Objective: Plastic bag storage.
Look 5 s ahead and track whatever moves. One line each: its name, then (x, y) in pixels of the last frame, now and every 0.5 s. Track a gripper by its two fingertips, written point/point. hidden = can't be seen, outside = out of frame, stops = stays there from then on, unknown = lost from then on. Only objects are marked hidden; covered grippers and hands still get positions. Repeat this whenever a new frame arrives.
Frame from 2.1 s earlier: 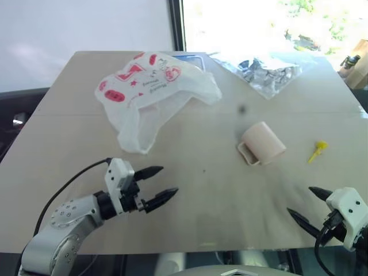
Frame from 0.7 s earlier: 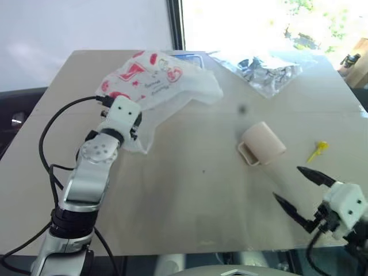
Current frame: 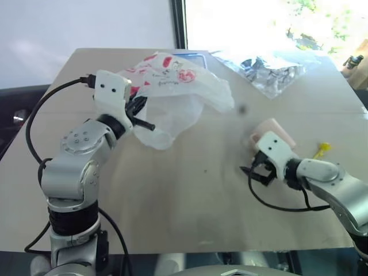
white plastic bag with red print: (171, 97) (174, 100) (175, 102) (181, 114) (182, 115) (184, 113) (186, 110) (189, 109) (180, 109) (177, 110) (174, 108)
pale pink mug: (271, 140) (275, 140) (238, 136) (182, 120) (179, 106) (181, 108) (183, 110) (187, 111) (177, 110) (175, 109) (173, 107)
small yellow plastic scoop: (321, 151) (321, 151) (317, 149) (315, 148) (316, 149) (317, 150) (318, 151) (322, 153) (223, 119) (175, 114) hidden
left gripper: (143, 95)/(147, 98) (144, 98)/(148, 101) (155, 100)/(159, 102) (170, 115)/(174, 116) (171, 119)/(175, 120) (176, 114)/(180, 116) (181, 110)/(185, 112) (174, 107)/(178, 109) (164, 102)/(168, 104) (158, 104)/(162, 106) (152, 100)/(156, 102)
right gripper: (240, 167)/(262, 145) (250, 151)/(257, 146) (220, 149)/(226, 144) (176, 129)/(181, 125) (184, 121)/(191, 117) (248, 136)/(262, 134) (311, 151)/(333, 150) (316, 151)/(322, 151) (217, 120)/(222, 117) (173, 114)/(177, 111) (181, 122)/(191, 106)

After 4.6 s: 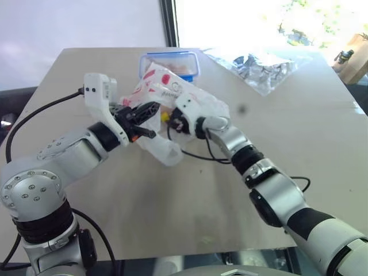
white plastic bag with red print: (174, 111) (174, 108) (175, 106) (177, 108) (178, 109) (175, 112) (171, 114) (169, 114) (171, 109) (170, 83) (170, 66)
pale pink mug: (175, 109) (172, 107) (171, 105) (171, 106) (171, 106) (170, 106) (170, 106) (169, 106) (171, 104) (179, 102) (184, 108)
left gripper: (156, 102)/(160, 104) (150, 100)/(155, 102) (148, 99)/(153, 100) (150, 99)/(154, 101) (151, 99)/(156, 102) (154, 110)/(159, 113) (156, 120)/(163, 124) (156, 177)/(161, 185) (171, 130)/(175, 131) (115, 60)/(119, 61) (68, 0)/(73, 0)
right gripper: (167, 120)/(171, 116) (185, 123)/(196, 104) (201, 125)/(216, 100) (216, 124)/(227, 110) (227, 127)/(237, 118) (227, 120)/(235, 114) (228, 112)/(232, 110) (226, 110)/(229, 108) (225, 111)/(229, 109) (251, 55)/(254, 54) (276, 0)/(280, 0)

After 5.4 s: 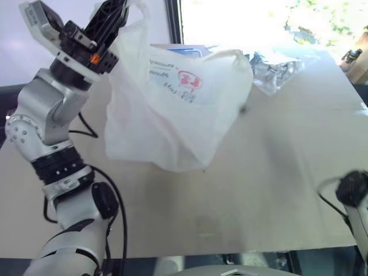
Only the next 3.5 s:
white plastic bag with red print: (171, 101) (168, 101) (168, 101) (169, 101) (199, 73) (215, 72) (210, 98) (208, 108)
pale pink mug: (173, 136) (172, 137) (172, 137) (172, 137) (207, 111) (228, 100) (226, 107) (225, 110)
left gripper: (124, 0)/(128, 0) (132, 15)/(135, 17) (130, 12)/(133, 13) (135, 13)/(139, 14) (136, 2)/(140, 3) (137, 47)/(145, 51) (139, 124)/(153, 135) (137, 163)/(154, 178)
right gripper: outside (241, 75)/(248, 70) (228, 58)/(232, 55) (219, 67)/(222, 64) (262, 25)/(266, 23) (285, 54)/(294, 47) (288, 143)/(304, 126) (301, 186)/(321, 166)

